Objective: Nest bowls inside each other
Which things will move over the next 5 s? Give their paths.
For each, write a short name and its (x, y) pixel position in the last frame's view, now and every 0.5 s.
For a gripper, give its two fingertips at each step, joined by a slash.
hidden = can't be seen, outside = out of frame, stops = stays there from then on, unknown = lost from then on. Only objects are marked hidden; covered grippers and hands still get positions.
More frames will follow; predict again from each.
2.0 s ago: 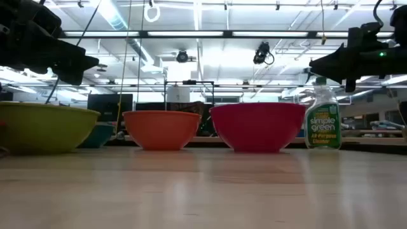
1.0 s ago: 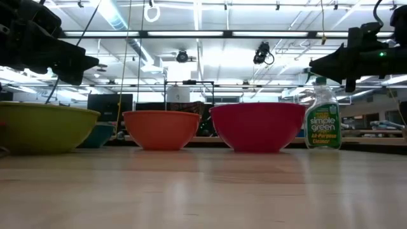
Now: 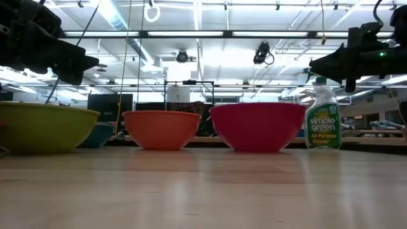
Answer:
orange bowl: (162, 130) (162, 130) (162, 130) (162, 130) (162, 130) (162, 130) (162, 130) (161, 130) (160, 121) (170, 98) (206, 101)
robot's left gripper: (95, 62)/(83, 54) (97, 18)/(85, 4) (104, 24)/(99, 12) (113, 30)/(113, 21) (118, 40)/(119, 34) (117, 49)/(118, 44) stops
robot's right gripper: (309, 64)/(310, 69) (319, 29)/(320, 36) (297, 29)/(297, 35) (231, 35)/(233, 38) (186, 70)/(187, 69) (170, 108)/(170, 101) (168, 121)/(167, 115) (165, 119)/(165, 117) (163, 115)/(163, 114) (171, 94)/(171, 93) (214, 74)/(214, 72)

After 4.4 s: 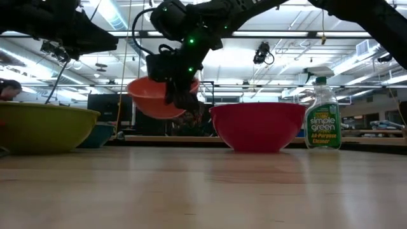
orange bowl: (163, 98) (199, 100) (235, 102) (253, 105) hidden hidden hidden hidden hidden hidden hidden
lime green bowl: (45, 128) (45, 128) (45, 128) (45, 128) (45, 128) (45, 128) (45, 128) (45, 128) (46, 127) (50, 126) (89, 128)
robot's left gripper: (117, 47)/(118, 42) (117, 47)/(118, 42) (117, 47)/(118, 42) (117, 47)/(118, 41) (117, 47)/(118, 41) (118, 46)/(118, 39) (111, 51)/(112, 44) (109, 52)/(105, 39) (83, 86)/(82, 86) (84, 114)/(76, 118) (127, 122)/(119, 128)
robot's right gripper: (168, 100)/(168, 98) (203, 74)/(203, 72) (238, 92)/(238, 91) (241, 99)/(241, 98) (253, 111)/(253, 109) (252, 87)/(254, 84) (171, 66)/(171, 65) (132, 78)/(133, 75) (175, 73)/(175, 71) (179, 83)/(177, 81) (179, 83)/(177, 81)

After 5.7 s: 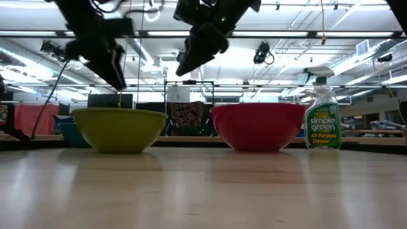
lime green bowl: (120, 130) (128, 127) (137, 125) (169, 103) (207, 76) (231, 93) (256, 111) hidden hidden hidden hidden
robot's left gripper: (124, 87)/(121, 89) (127, 32)/(123, 22) (120, 27)/(115, 14) (121, 27)/(115, 15) (121, 30)/(116, 18) (120, 32)/(116, 21) (120, 32)/(116, 21) (121, 32)/(116, 21) (118, 35)/(114, 23) (115, 41)/(111, 29) (105, 93)/(106, 89)
robot's right gripper: (178, 76)/(176, 75) (143, 108)/(140, 102) (142, 139)/(140, 134) (150, 122)/(149, 120) (205, 87)/(205, 86) (240, 108)/(240, 107) (246, 121)/(246, 121) (252, 119)/(252, 117) (251, 101)/(250, 100) (254, 87)/(252, 87) (202, 49)/(203, 52)

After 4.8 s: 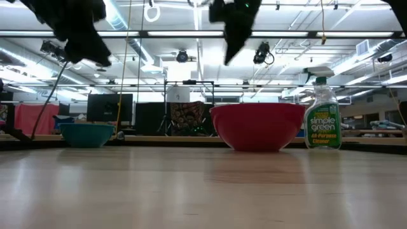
teal bowl: (87, 135) (87, 135) (87, 135) (87, 135) (87, 135) (87, 135) (88, 134) (130, 118) (209, 71) (238, 77) (254, 98)
robot's left gripper: (111, 66)/(110, 58) (98, 111)/(100, 111) (104, 111)/(106, 113) (102, 116)/(105, 122) (96, 116)/(97, 122) (88, 128)/(87, 135) (87, 136)/(87, 137) (114, 128)/(114, 128) (197, 80)/(197, 80) (232, 78)/(232, 78) (241, 111)/(241, 111)
robot's right gripper: (226, 63)/(226, 65) (198, 55)/(198, 58) (188, 85)/(189, 85) (195, 89)/(194, 88) (190, 80)/(190, 80) (187, 76)/(187, 75) (194, 70)/(194, 69) (230, 46)/(232, 48) (254, 39)/(257, 45) (264, 24)/(265, 32) (266, 24)/(267, 31)

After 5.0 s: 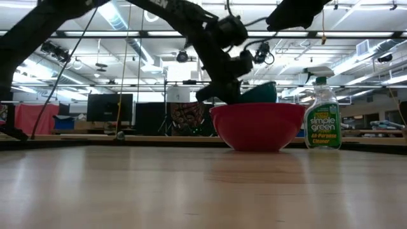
teal bowl: (254, 98) (261, 111) hidden hidden hidden hidden hidden hidden hidden hidden hidden
small pink bowl: hidden hidden hidden hidden hidden hidden (1, 129) (11, 128) (56, 122) (182, 76) (235, 88)
robot's left gripper: (241, 111)/(241, 111) (246, 113)/(244, 116) (235, 85)/(229, 88) (161, 77)/(155, 72) outside (11, 111)/outside (17, 127)/outside (3, 135)/(1, 135) (85, 115)/(84, 115) (175, 78)/(175, 78) (223, 93)/(223, 93)
robot's right gripper: (266, 24)/(267, 31) (267, 22)/(267, 29) (266, 21)/(267, 28) (266, 26)/(265, 33) (255, 31)/(255, 38) (241, 33)/(241, 41) (241, 33)/(240, 41) (241, 33)/(240, 41) (242, 44)/(242, 49) (253, 66)/(253, 71) (273, 76)/(273, 83)

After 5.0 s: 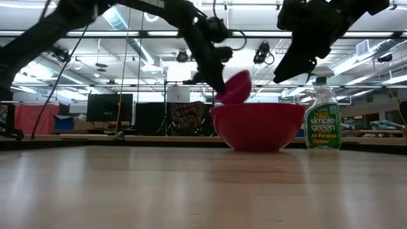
small pink bowl: (235, 88) (255, 107) hidden hidden hidden hidden hidden hidden hidden hidden hidden
robot's left gripper: (223, 93)/(223, 93) (243, 115)/(243, 115) (236, 120)/(240, 120) (246, 107)/(250, 108) (247, 118)/(250, 122) (258, 102)/(260, 103) (253, 43)/(253, 43) (239, 48)/(239, 48) (171, 41)/(171, 41) (128, 52)/(128, 52) (95, 48)/(95, 48)
robot's right gripper: (273, 76)/(273, 83) (287, 71)/(282, 79) (289, 70)/(285, 79) (288, 52)/(288, 60) (287, 55)/(287, 62) (294, 57)/(294, 63) (301, 36)/(300, 42) (308, 36)/(306, 43) (312, 41)/(311, 49) (315, 45)/(315, 51) (315, 46)/(317, 52)

